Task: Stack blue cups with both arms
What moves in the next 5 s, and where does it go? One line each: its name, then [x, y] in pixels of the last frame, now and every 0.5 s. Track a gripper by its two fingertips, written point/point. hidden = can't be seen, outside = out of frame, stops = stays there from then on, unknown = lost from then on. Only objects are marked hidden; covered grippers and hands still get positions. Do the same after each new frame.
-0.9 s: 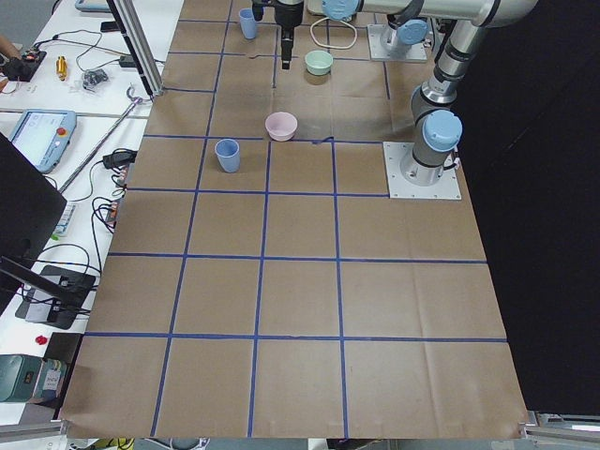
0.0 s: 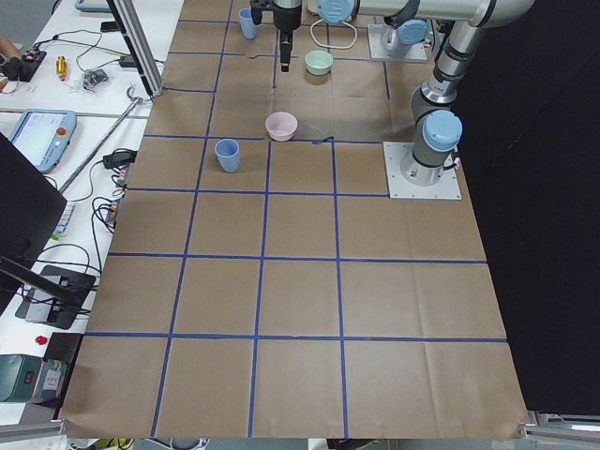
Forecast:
blue cup: [228, 156] [228, 156] [228, 156] [228, 156] [228, 156] [228, 156] [229, 145] [230, 118] [232, 90] [235, 86] [238, 84]
right gripper: [285, 72]/[285, 67] [280, 86]/[279, 80] [264, 105]/[262, 98] [241, 128]/[237, 122] [234, 139]/[230, 133] [229, 147]/[226, 142] [228, 141]/[224, 136] [231, 112]/[228, 108] [233, 82]/[231, 79] [236, 74]/[234, 70] [238, 67]/[237, 63]

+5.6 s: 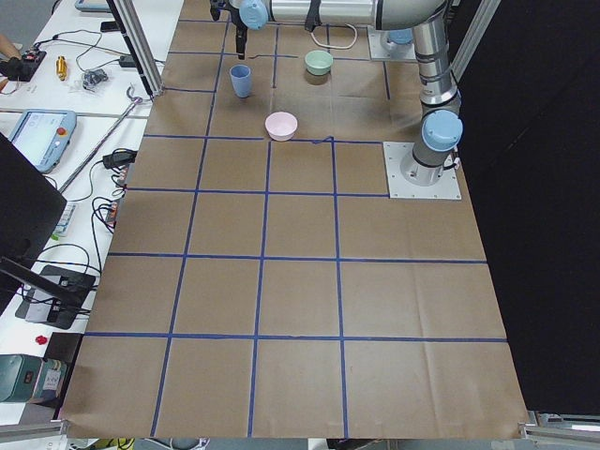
blue cup: hidden hidden hidden hidden [238, 53] [238, 59] [238, 67] stops
right gripper: [241, 59]/[241, 53] [260, 65]/[260, 60] [268, 63]/[268, 58] [277, 61]/[277, 56] [285, 59]/[285, 54] stops
left gripper: outside outside outside outside [241, 43]/[238, 40] [241, 49]/[237, 46] [241, 57]/[235, 53] outside outside outside outside

